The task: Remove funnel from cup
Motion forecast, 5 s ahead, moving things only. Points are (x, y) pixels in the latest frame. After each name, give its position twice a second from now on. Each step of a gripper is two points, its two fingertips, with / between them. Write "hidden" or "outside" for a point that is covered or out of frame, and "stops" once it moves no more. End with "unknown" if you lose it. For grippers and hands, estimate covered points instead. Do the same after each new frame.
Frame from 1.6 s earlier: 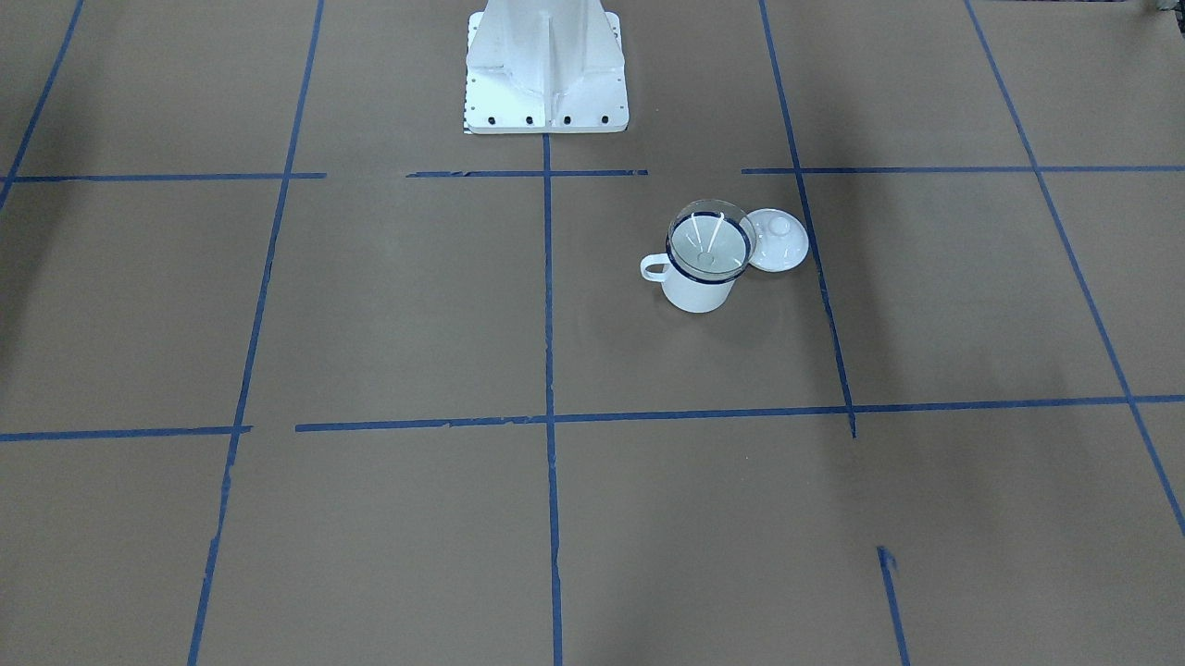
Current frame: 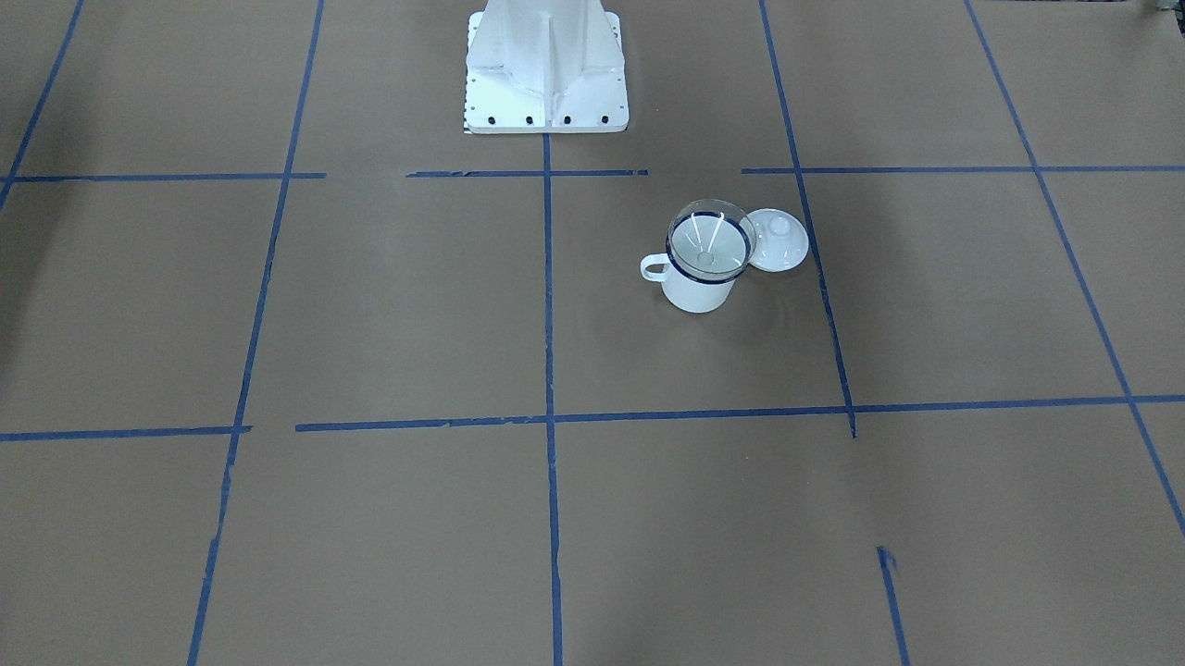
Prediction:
clear funnel: (709, 239) (709, 239) (709, 239) (709, 239) (711, 240) (714, 242) (733, 291) (753, 344) (776, 431) (792, 514) (784, 514)
robot's left gripper: outside (1098, 298)/(1016, 273) (827, 273)/(756, 265) (722, 246)/(657, 248) (701, 248)/(649, 251) (680, 241)/(676, 241) (703, 208)/(700, 209) (731, 307)/(729, 307) (789, 459)/(789, 460) (799, 522)/(799, 525) (794, 513)/(792, 528)

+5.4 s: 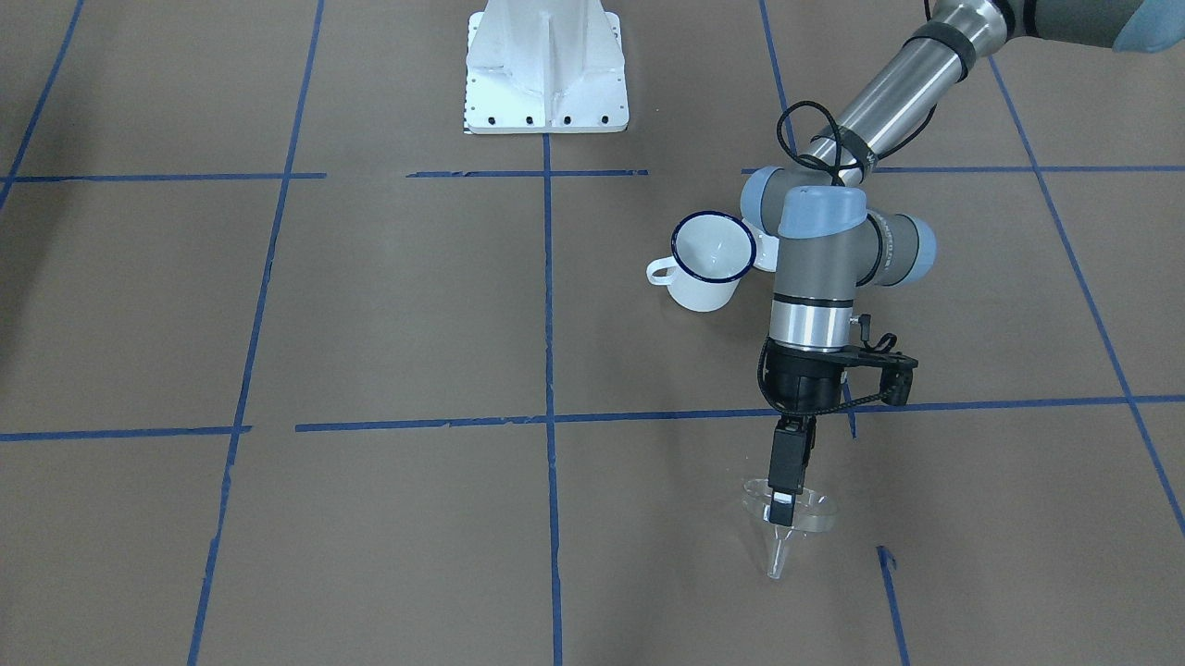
white lid: (774, 240) (774, 240) (774, 240) (774, 240) (774, 240) (774, 240) (774, 240) (774, 240) (775, 235) (776, 230) (783, 196)
robot's left gripper: (797, 472)/(773, 495) (831, 329)/(774, 335) (880, 220)/(807, 221) (855, 208)/(791, 203) (830, 211)/(770, 208) (816, 228)/(757, 226) (811, 233)/(752, 231) (804, 234)/(755, 232) (797, 234)/(760, 233) (795, 225)/(773, 224) (818, 183)/(794, 181)

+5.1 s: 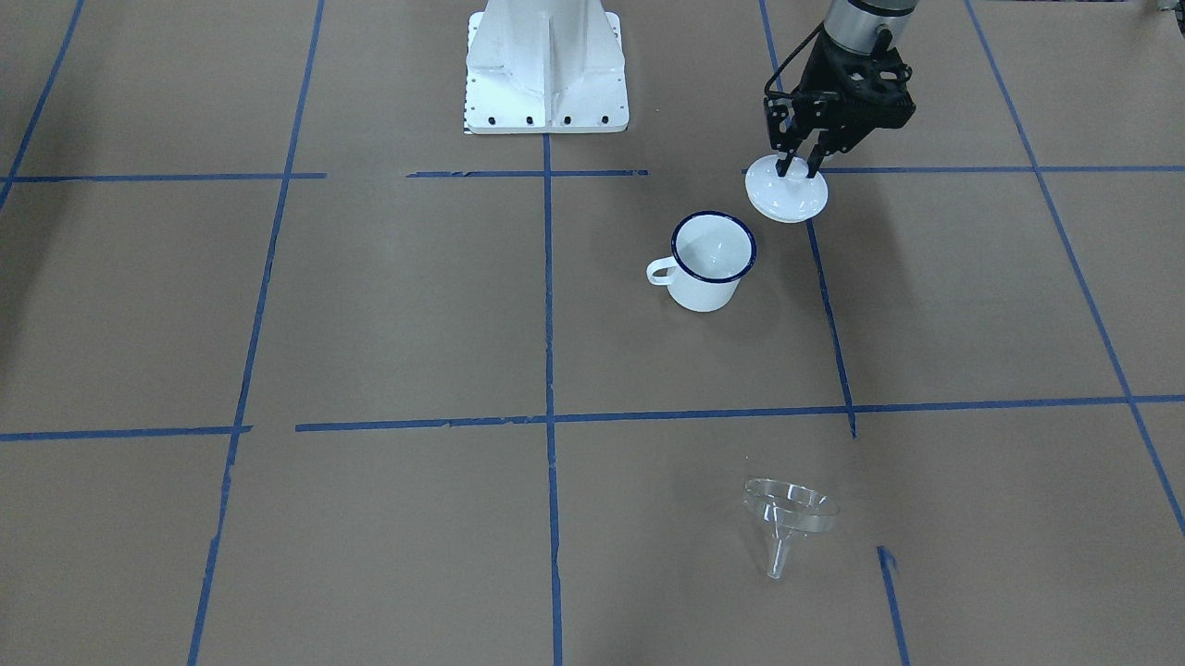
white lid: (785, 189) (726, 195) (717, 208) (715, 222) (716, 230) (717, 237) stops
robot's left gripper: (808, 179)/(783, 178) (742, 186)/(716, 186) (733, 197)/(707, 197) (734, 213)/(708, 214) (738, 228)/(712, 229) (738, 241)/(713, 242) (738, 235)/(713, 236) (738, 231)/(712, 231) (739, 233)/(713, 234) (737, 232)/(712, 233) (752, 229)/(701, 229)

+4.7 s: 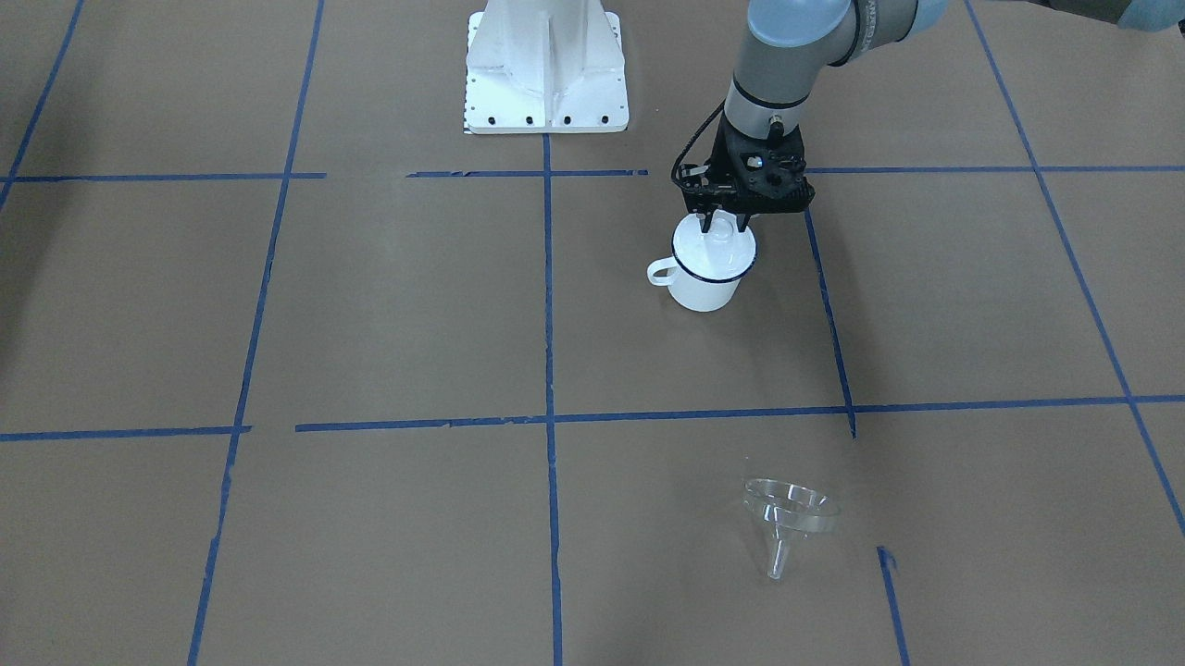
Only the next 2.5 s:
robot's left gripper: (738, 232)/(709, 233) (772, 229)/(707, 224) (979, 255)/(900, 235) outside/(1171, 238) outside outside

